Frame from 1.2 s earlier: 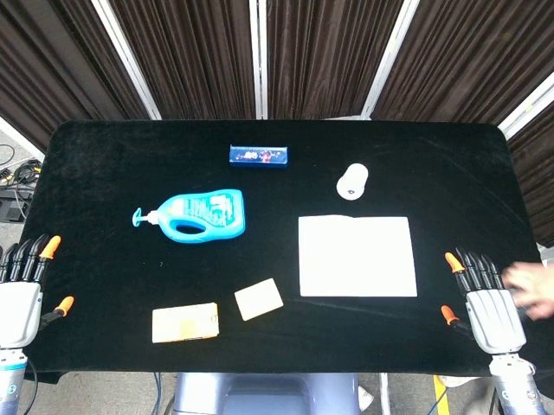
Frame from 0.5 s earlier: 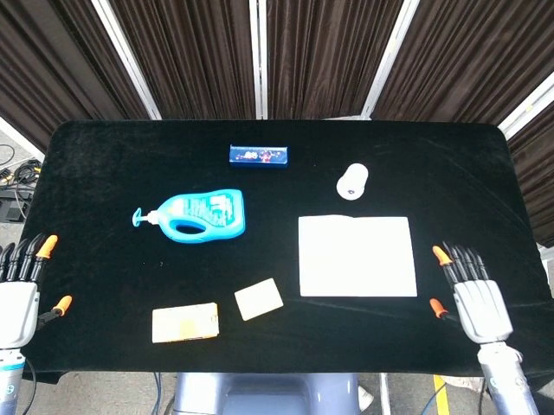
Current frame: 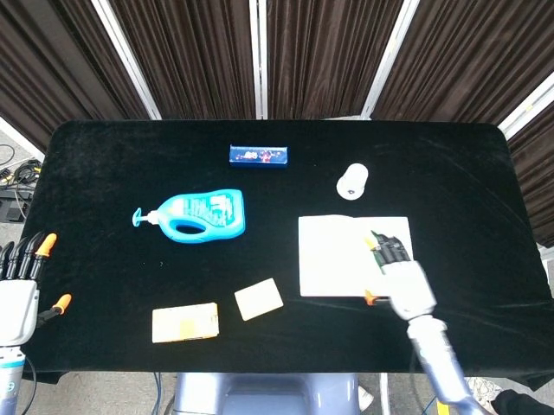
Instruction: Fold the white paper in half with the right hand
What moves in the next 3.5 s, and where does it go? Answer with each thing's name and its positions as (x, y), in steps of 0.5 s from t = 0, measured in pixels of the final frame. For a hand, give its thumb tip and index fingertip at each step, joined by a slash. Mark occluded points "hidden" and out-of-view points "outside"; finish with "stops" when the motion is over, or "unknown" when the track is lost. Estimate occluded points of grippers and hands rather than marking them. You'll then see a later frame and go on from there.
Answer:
white paper booklet: (357, 256) (357, 256) (357, 256) (357, 256) (358, 254) (363, 246) (372, 239) (384, 240)
right robot hand: (366, 292)/(367, 239) (324, 298)/(321, 248) (321, 297)/(319, 250) (319, 297)/(316, 252) (318, 292)/(317, 245) (325, 278)/(327, 235) (340, 262)/(345, 225) (372, 256)/(385, 219)

